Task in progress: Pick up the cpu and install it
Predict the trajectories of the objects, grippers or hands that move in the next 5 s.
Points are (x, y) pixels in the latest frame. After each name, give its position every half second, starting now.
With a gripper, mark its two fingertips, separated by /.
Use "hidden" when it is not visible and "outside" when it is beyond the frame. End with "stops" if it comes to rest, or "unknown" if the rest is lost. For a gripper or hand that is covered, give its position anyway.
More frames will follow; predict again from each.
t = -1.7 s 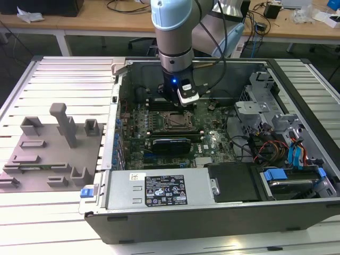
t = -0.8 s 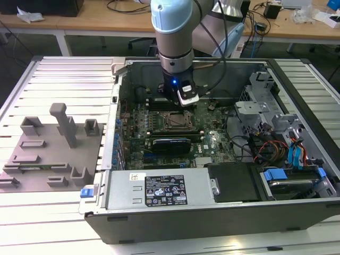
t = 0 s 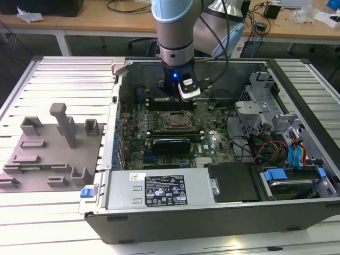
gripper: (182, 106)/(182, 106) (183, 108)/(183, 108) (183, 111)/(183, 111) (184, 114)/(183, 114) (184, 116)/(184, 116) (182, 117)/(182, 117) (178, 118)/(178, 118) (178, 118)/(178, 118) (178, 118)/(177, 118) (178, 113)/(178, 113) (178, 112)/(178, 112)

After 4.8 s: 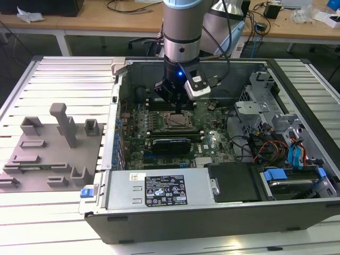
gripper: (178, 112)/(178, 112) (178, 112)/(178, 112) (178, 112)/(178, 112) (178, 112)/(178, 112) (179, 116)/(179, 116) (180, 120)/(179, 120) (180, 124)/(180, 124) (178, 126)/(178, 126) (177, 127)/(177, 127) (176, 128)/(176, 128) (174, 129)/(174, 129)

